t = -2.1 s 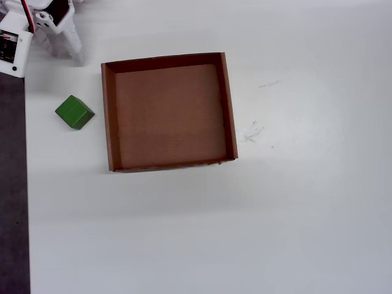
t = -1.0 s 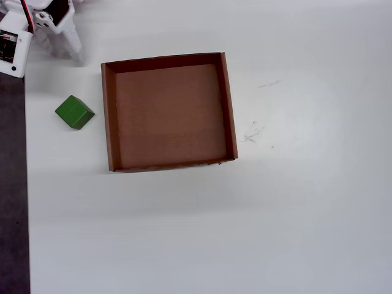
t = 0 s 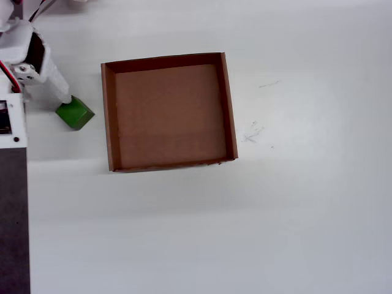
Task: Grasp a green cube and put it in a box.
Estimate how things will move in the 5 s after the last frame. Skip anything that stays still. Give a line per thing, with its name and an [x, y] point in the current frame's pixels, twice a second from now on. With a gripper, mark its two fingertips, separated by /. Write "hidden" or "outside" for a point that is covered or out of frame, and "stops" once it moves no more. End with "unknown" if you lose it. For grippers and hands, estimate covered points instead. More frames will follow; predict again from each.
green cube: [75, 113] [75, 113] [75, 113] [74, 113] [73, 115] [73, 114] [72, 114] [74, 106] [80, 89] [127, 104] [141, 105]
white robot gripper: [69, 102]/[39, 99] [82, 96]/[52, 111] [86, 95]/[57, 117] [85, 100]/[56, 123] [88, 106]/[60, 129] [89, 105]/[63, 127] [85, 105]/[63, 124] [85, 98]/[66, 115] [90, 80]/[72, 97] [136, 94]/[119, 114] [148, 94]/[132, 114]

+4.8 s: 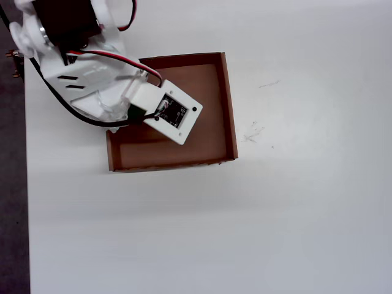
green cube: [140, 107] [142, 102] [138, 94] stops
white robot gripper: [148, 96]/[131, 116] [149, 91]/[134, 111] [148, 84]/[128, 107] [95, 71]/[56, 80] [92, 64]/[56, 63] [91, 60]/[57, 53] stops

